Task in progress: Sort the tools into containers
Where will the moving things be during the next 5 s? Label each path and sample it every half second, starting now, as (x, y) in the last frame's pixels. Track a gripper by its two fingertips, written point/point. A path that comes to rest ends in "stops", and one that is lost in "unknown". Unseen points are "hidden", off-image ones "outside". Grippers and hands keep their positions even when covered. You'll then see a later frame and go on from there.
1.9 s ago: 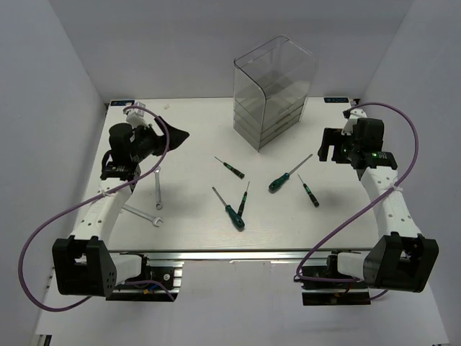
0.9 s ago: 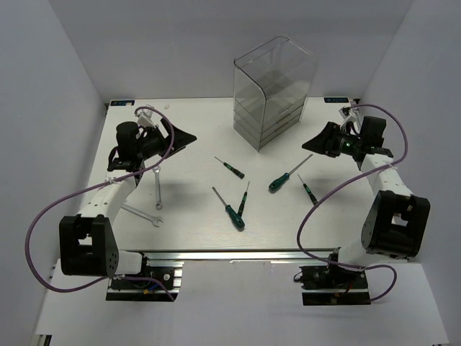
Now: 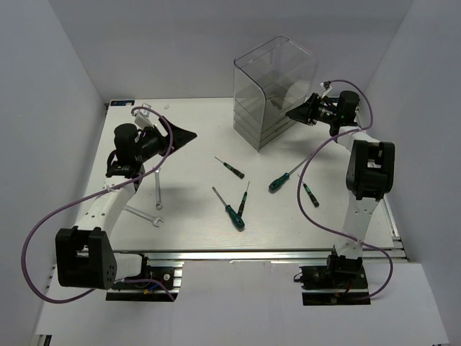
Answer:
clear hinged lid: (281, 76) (281, 76) (281, 76) (283, 75) (286, 73) (287, 68) (287, 66) (288, 65) (289, 59) stops
robot's left gripper: (186, 142)/(196, 135) (190, 145)/(200, 137) (197, 144)/(208, 137) (210, 138)/(222, 132) (234, 125)/(248, 122) (259, 109)/(273, 110) (274, 107)/(288, 108) (283, 99)/(289, 98) (283, 86)/(287, 86) (283, 80)/(285, 79) (283, 80)/(285, 79)
robot's right gripper: (287, 113)/(290, 116) (284, 110)/(287, 112) (284, 109)/(285, 110) (286, 109)/(287, 110) (298, 105)/(298, 105) (302, 99)/(302, 99) (303, 97)/(303, 97) (303, 94)/(304, 96) (302, 128)/(309, 118) (298, 195)/(295, 178) (287, 190)/(280, 176)

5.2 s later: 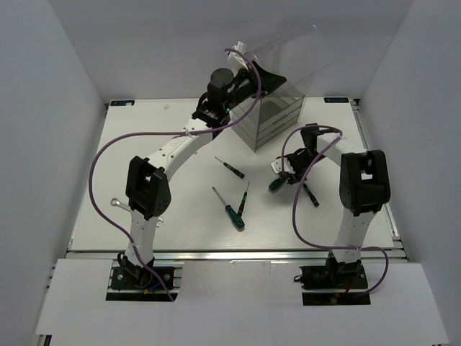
large green screwdriver: (288, 175) (289, 175) (292, 174) hidden hidden (285, 105) (282, 102) (279, 99) (277, 97) (274, 98) (268, 102)
robot's left gripper: (283, 80)/(285, 79) (283, 81)/(285, 80) (282, 82)/(285, 81) (282, 81)/(284, 80) (281, 74)/(284, 73) (281, 72)/(284, 70) stops
robot's right gripper: (287, 183)/(280, 171) (287, 182)/(282, 177) (287, 173)/(286, 169) (301, 126)/(303, 122) (288, 108)/(289, 103) (277, 107)/(278, 103) (269, 103)/(270, 98) (263, 96)/(265, 91) (260, 93)/(262, 88) (258, 95)/(259, 91) (258, 101)/(260, 91)

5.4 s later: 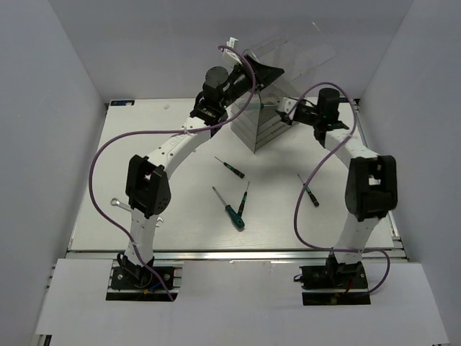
large green screwdriver: (230, 210) (230, 210) (230, 210) (230, 210) (229, 210) (226, 213) (221, 215) (255, 191) (298, 144) (297, 121) (294, 113)
robot's right gripper: (275, 110)/(278, 102) (262, 181)/(260, 174) (242, 218)/(241, 208) (235, 224)/(238, 214) (230, 220)/(234, 211) (229, 215)/(230, 213) (225, 221)/(226, 216) (267, 198)/(268, 193) (306, 146)/(309, 141) (303, 120)/(305, 114) (304, 117)/(305, 112)

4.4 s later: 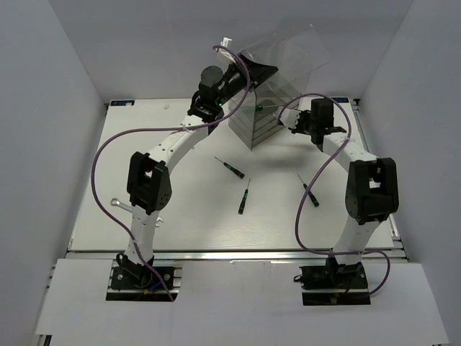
clear hinged lid: (285, 54) (284, 53) (284, 53) (284, 53) (284, 53) (284, 54) (281, 70) (277, 75) stops
large green screwdriver: (297, 122) (295, 115) (289, 105) (278, 99) (267, 97) (262, 94) (266, 93) (265, 96) stops
robot's left gripper: (276, 70)/(277, 68) (274, 69)/(276, 67) (274, 69)/(276, 67) (274, 68)/(275, 66) (274, 68)/(275, 66) (274, 69)/(276, 67) (267, 97)/(273, 92) (258, 115)/(270, 109) (234, 149)/(251, 146) (219, 159)/(236, 155) (216, 156)/(232, 151)
robot's right gripper: (304, 122)/(306, 117) (304, 117)/(305, 112) (303, 111)/(304, 105) (277, 103)/(278, 97) (273, 100)/(275, 88) (278, 107)/(280, 100) (291, 129)/(293, 126) (289, 133)/(293, 129) (283, 135)/(290, 132) (274, 132)/(280, 137) (273, 120)/(275, 124)

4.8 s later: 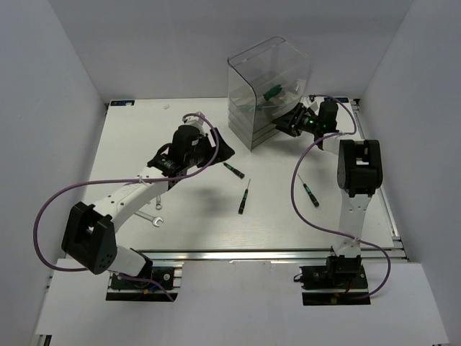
clear drawer: (264, 115) (263, 115) (272, 122) (278, 127) stops
small black-green screwdriver: (230, 168) (230, 168) (230, 168) (230, 168) (230, 168) (230, 168) (232, 166) (234, 163) (230, 168) (221, 174) (219, 175)
robot's left gripper: (217, 157)/(233, 152) (215, 154)/(232, 149) (214, 157)/(231, 151) (218, 163)/(236, 156) (224, 166)/(239, 158) (228, 173)/(238, 168) (228, 172)/(238, 166) (234, 169)/(241, 163) (231, 177)/(236, 174) (225, 182)/(229, 180) (210, 186)/(214, 185)
robot's right gripper: (273, 121)/(276, 126) (274, 120)/(274, 121) (285, 130)/(285, 130) (291, 138)/(294, 142) (299, 156)/(305, 155) (316, 158)/(321, 155) (312, 160)/(318, 157) (311, 164)/(316, 161) stops

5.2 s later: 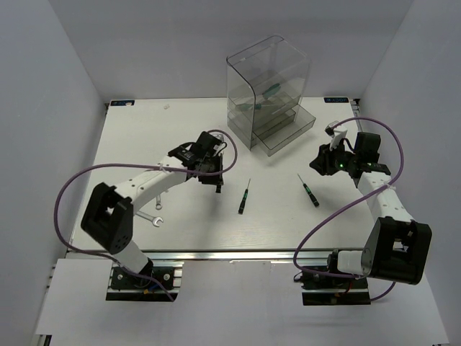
small black-green screwdriver: (220, 174) (243, 182) hidden hidden (282, 141) hidden hidden hidden hidden hidden hidden
small black-green screwdriver: (309, 192) (309, 192) (309, 192) (309, 192) (309, 192) (309, 192) (306, 192) (299, 175) (295, 134) (279, 127) (276, 129)
robot's left gripper: (218, 183)/(222, 183) (236, 189)/(239, 191) (268, 148)/(270, 150) (275, 128)/(278, 131) (271, 126)/(280, 134) (242, 135)/(260, 144) (225, 174)/(244, 180) (226, 192)/(244, 199) (232, 192)/(250, 201) (233, 193)/(249, 201) (241, 195)/(247, 199)
robot's right gripper: (310, 164)/(315, 161) (310, 164)/(315, 161) (313, 166)/(318, 163) (311, 172)/(319, 168) (310, 184)/(322, 178) (305, 205)/(314, 199) (307, 195)/(308, 194) (296, 161)/(297, 160) (293, 131)/(295, 132) (284, 116)/(289, 120) (291, 122)/(296, 125)

